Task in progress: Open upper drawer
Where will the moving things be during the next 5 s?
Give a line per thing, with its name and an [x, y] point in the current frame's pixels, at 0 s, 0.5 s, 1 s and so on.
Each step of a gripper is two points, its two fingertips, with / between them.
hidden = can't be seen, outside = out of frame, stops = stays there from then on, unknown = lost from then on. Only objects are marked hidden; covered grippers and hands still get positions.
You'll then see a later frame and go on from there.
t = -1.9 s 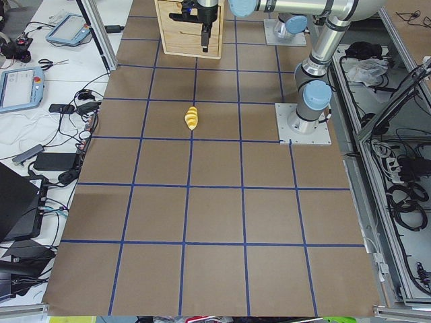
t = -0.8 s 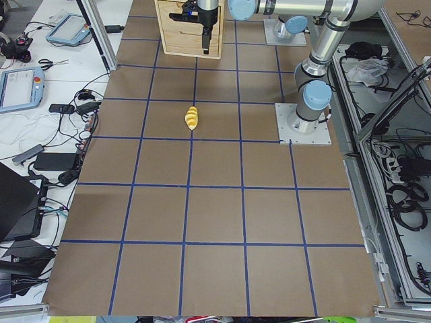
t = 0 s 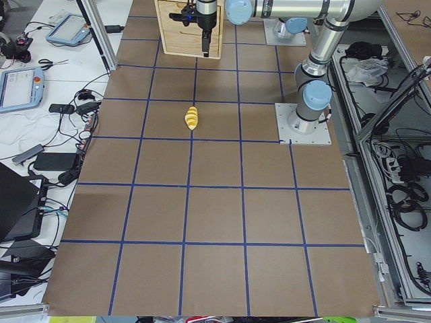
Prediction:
robot's left gripper: [204, 56]/[205, 42] [196, 48]/[195, 32] [192, 38]/[190, 22] [193, 35]/[191, 19] [192, 36]/[190, 19] [191, 37]/[190, 21] [191, 39]/[190, 23] [190, 41]/[191, 26] [190, 41]/[190, 26] [189, 43]/[191, 28] [188, 46]/[190, 31]

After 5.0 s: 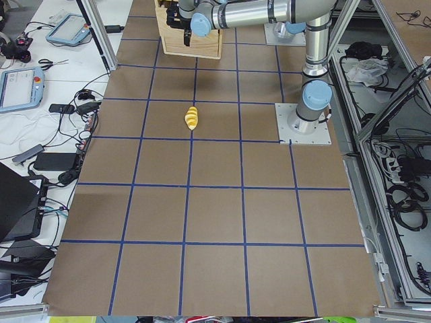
wooden drawer with black handle: [189, 18] [188, 20] [187, 23] [187, 26] stops
robot's left gripper: [188, 46]/[190, 32] [187, 50]/[189, 35] [186, 56]/[188, 41] [185, 58]/[187, 43] [187, 60]/[189, 46] [187, 61]/[189, 46] [189, 60]/[190, 46] [192, 53]/[193, 38] [200, 50]/[202, 36] [207, 51]/[208, 38] [205, 52]/[207, 39]

